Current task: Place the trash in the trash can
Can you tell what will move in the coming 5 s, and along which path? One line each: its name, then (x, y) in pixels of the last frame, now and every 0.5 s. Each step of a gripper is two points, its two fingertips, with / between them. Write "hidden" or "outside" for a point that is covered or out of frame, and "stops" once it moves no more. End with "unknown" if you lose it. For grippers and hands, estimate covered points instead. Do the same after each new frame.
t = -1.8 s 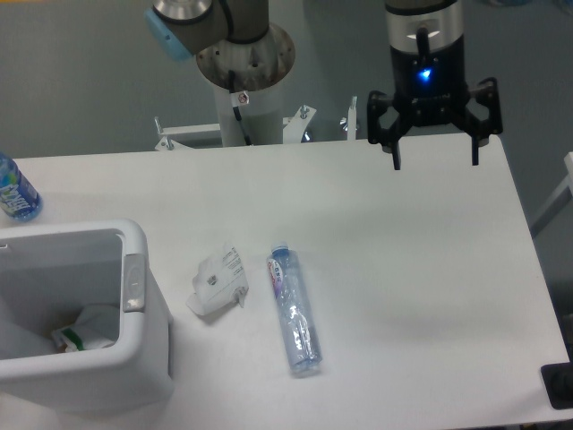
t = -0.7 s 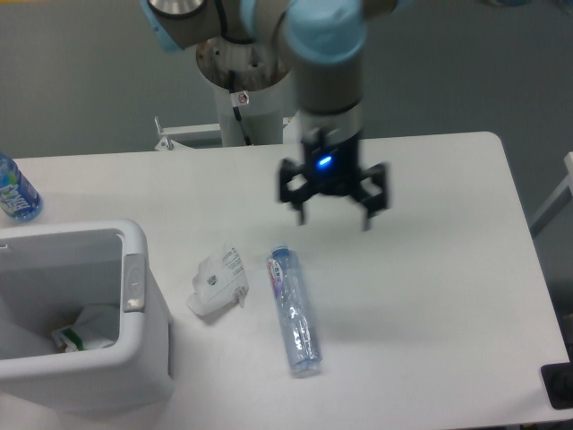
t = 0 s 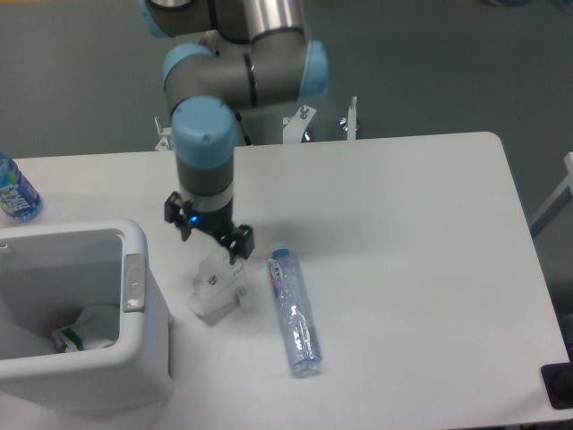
crumpled white wrapper: (218, 284) (218, 284) (221, 288) (237, 290) (289, 276) (293, 265) (252, 259) (200, 257) (100, 278) (81, 301) (86, 323)
gripper: (231, 259)/(189, 238) (220, 283)/(180, 262) (213, 278)/(204, 274) (234, 277)/(234, 277) (279, 249)/(279, 249) (372, 205)/(372, 205) (350, 192)/(350, 192) (215, 211)/(215, 211) (110, 238)/(110, 238) (128, 266)/(52, 231) (183, 270)/(107, 244)

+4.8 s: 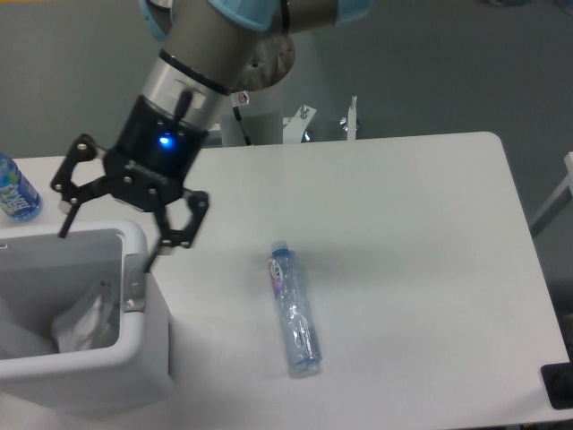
crumpled white wrapper: (85, 322) (88, 327) (91, 332) stops
clear plastic bottle: (294, 311) (294, 311) (294, 311) (294, 311) (294, 311) (294, 311) (296, 311) (305, 318) (323, 333) (300, 319) (192, 309)
gripper: (148, 267)/(71, 235) (268, 274)/(197, 261) (346, 309)/(290, 318) (353, 334)/(303, 345) (332, 343)/(284, 351) (324, 345)/(277, 352) (318, 345)/(288, 350) (322, 345)/(294, 350) (361, 373)/(324, 381) (374, 341)/(330, 351) (223, 342)/(168, 343)

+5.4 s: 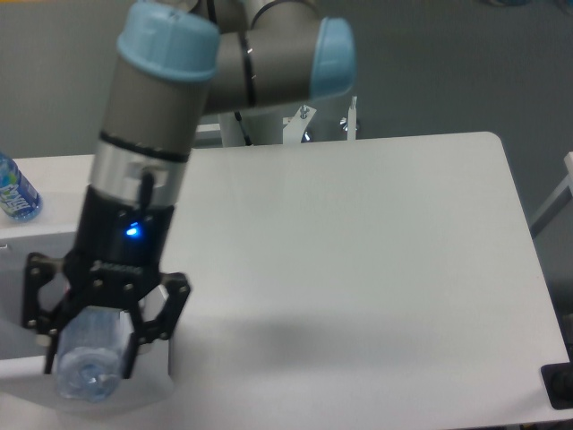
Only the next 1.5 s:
clear plastic bottle: (95, 335) (59, 330) stops
gripper: (120, 374)/(49, 371) (118, 365)/(19, 357) (322, 308)/(231, 314) (445, 238)/(366, 259)

